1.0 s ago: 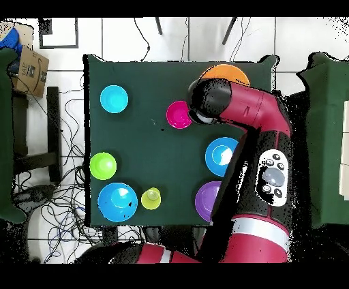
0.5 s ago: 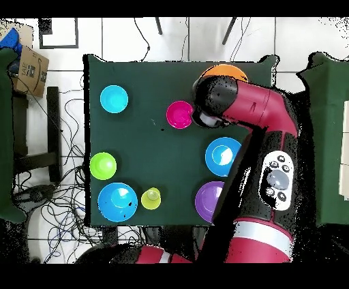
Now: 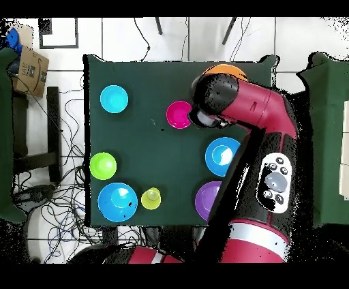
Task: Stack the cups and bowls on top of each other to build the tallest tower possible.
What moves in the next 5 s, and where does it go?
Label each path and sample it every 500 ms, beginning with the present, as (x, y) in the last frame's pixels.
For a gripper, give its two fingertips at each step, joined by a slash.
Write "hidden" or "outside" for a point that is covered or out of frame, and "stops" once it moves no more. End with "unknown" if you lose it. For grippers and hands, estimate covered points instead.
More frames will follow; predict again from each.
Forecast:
gripper: (209, 114)/(219, 121) (198, 101)/(206, 111) (194, 95)/(200, 104) (198, 108)/(205, 116) (203, 121)/(211, 128) (202, 122)/(211, 129) (198, 117)/(207, 125) (199, 113)/(208, 121) (206, 112)/(215, 120) (210, 116)/(219, 123) (203, 113)/(211, 121)

